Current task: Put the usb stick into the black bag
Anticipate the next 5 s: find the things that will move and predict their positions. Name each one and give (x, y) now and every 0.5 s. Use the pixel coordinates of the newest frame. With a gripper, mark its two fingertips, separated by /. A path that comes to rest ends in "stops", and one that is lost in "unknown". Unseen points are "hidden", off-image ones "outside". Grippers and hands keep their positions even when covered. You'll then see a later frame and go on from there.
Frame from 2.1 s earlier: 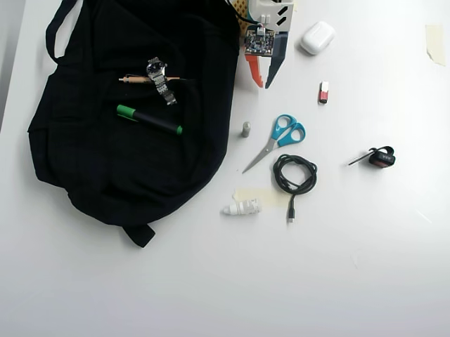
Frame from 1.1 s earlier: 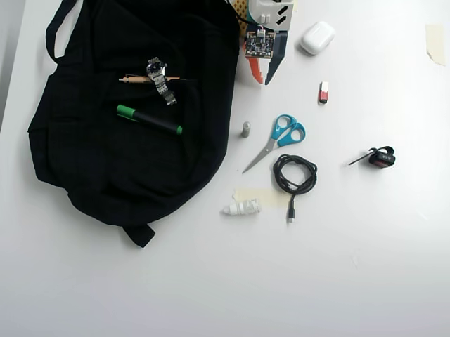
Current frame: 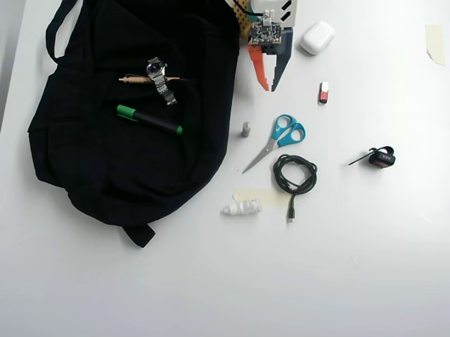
gripper with orange and dark blue fingers: (268, 90)/(273, 91) (296, 88)/(302, 88) (304, 86)/(310, 86) (320, 74)/(326, 74) (327, 75)/(336, 73) (322, 81)/(336, 79) (315, 83)/(335, 81) (309, 86)/(334, 83) (308, 89)/(336, 88) (312, 94)/(340, 93) (311, 95)/(337, 95)

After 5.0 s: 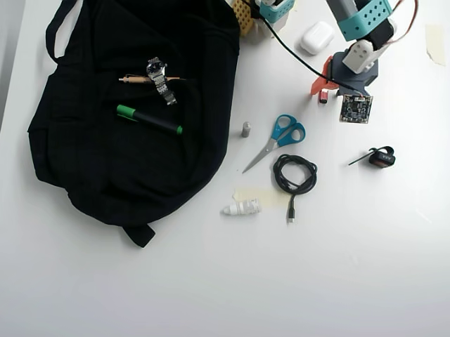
red and silver usb stick: (323, 93) (331, 92) (331, 90) (330, 88) (328, 86) (326, 83) (324, 80) (289, 76) (232, 71) (175, 66) (152, 69)
gripper with orange and dark blue fingers: (311, 95)/(337, 95) (324, 95)/(336, 95) (325, 94)/(335, 94) (323, 91)/(334, 92) (322, 89)/(332, 90) (320, 87)/(330, 87) (317, 83)/(328, 84) (282, 79)/(292, 81) (225, 75)/(234, 77) (169, 70)/(176, 74) (173, 73)/(179, 76)

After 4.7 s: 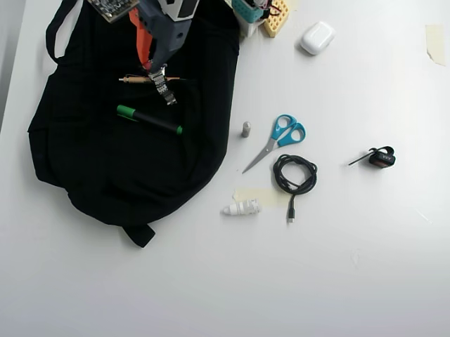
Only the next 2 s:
red and silver usb stick: (153, 65) (151, 72) (149, 80) (148, 87) (148, 87)
gripper with orange and dark blue fingers: (146, 68)/(153, 72) (191, 76)/(196, 79) (235, 84)/(240, 86) (279, 93)/(284, 93) (277, 89)/(282, 90)

